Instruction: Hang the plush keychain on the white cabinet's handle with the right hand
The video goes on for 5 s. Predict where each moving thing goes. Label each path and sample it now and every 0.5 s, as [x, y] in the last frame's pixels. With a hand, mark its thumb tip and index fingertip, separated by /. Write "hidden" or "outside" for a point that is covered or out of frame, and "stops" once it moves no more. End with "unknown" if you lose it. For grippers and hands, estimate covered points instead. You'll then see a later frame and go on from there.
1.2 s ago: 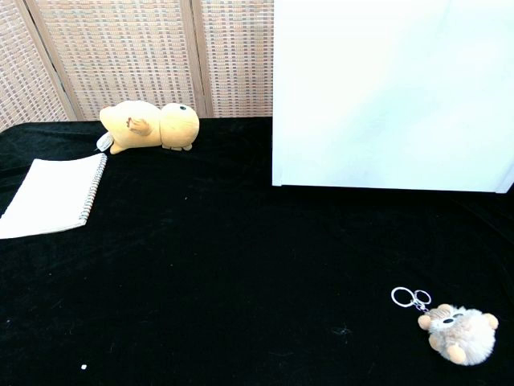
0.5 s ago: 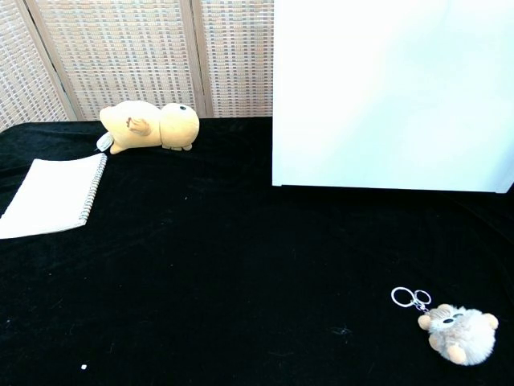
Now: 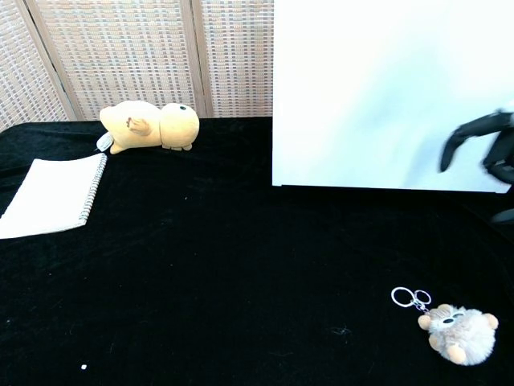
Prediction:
fluffy beige plush keychain: [457, 331] [457, 331] [457, 331] [457, 331] [457, 331] [457, 331] [457, 331] [456, 330] [451, 325] [433, 309] [417, 262]
right robot hand: [492, 220]/[443, 169] [420, 253]/[397, 231] [401, 286]/[388, 274] [395, 291]/[386, 281] [395, 288]/[389, 280] [394, 291]/[388, 283] [394, 294]/[388, 286] [392, 293]/[389, 288] [389, 287]/[388, 284] [386, 264]/[385, 261] [398, 205]/[396, 201]

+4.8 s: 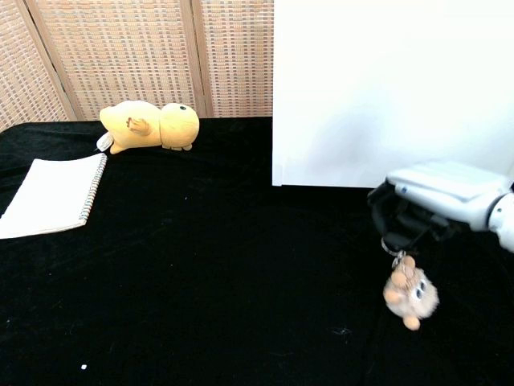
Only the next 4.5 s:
fluffy beige plush keychain: [410, 290] [426, 219] [441, 126] [483, 60] [448, 36] [441, 44] [445, 50] [454, 51] [446, 61] [441, 65]
right robot hand: [385, 237]/[383, 233] [417, 157]/[414, 153] [438, 91]/[437, 86] outside outside outside outside outside outside outside

